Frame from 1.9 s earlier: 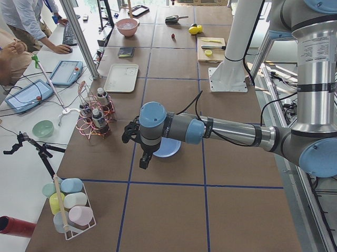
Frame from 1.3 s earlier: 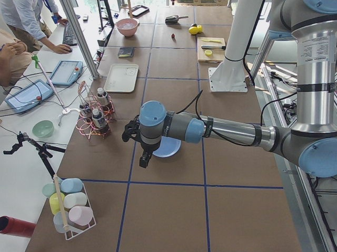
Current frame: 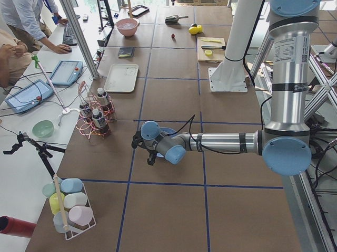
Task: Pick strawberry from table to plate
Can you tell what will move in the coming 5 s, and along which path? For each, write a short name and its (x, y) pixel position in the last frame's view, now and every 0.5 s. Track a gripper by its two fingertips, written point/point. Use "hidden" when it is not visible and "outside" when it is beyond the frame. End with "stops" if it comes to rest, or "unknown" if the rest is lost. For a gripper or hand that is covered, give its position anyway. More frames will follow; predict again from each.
blue plate: (166, 146) (166, 146) (164, 133) (161, 109) (166, 91) (172, 73) stops
left gripper: (150, 165)/(153, 162) (153, 162)/(156, 160) (154, 148)/(157, 146) (153, 123)/(155, 121) (160, 102)/(162, 100) (169, 82)/(171, 80) (170, 83)/(172, 81) (170, 84)/(172, 82) stops
right gripper: outside outside outside outside outside outside outside outside outside (173, 16)/(173, 14) (173, 25)/(173, 22)

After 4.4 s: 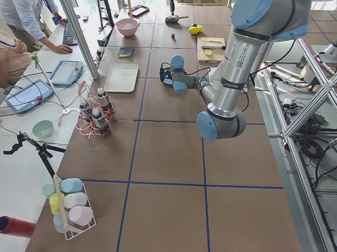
right gripper: (173, 15)/(173, 13) (173, 24)/(173, 21) (173, 32)/(173, 30) (173, 38)/(173, 36) (171, 40)/(171, 38) (170, 42)/(170, 39) (169, 47)/(169, 45) (170, 59)/(170, 57) (171, 67)/(171, 64) (170, 65)/(170, 63) (169, 63)/(169, 61)

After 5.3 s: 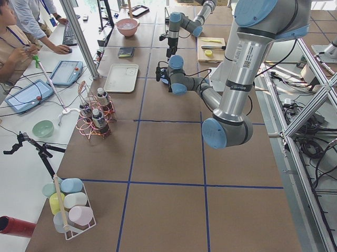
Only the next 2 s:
left gripper: (169, 92)/(172, 90) (157, 116)/(160, 115) (144, 140)/(148, 140) (138, 161)/(141, 161) (141, 175)/(144, 175)
right gripper: (169, 62)/(169, 59) (169, 44)/(169, 41) (169, 25)/(169, 23) (169, 12)/(169, 10) (169, 9)/(169, 7)

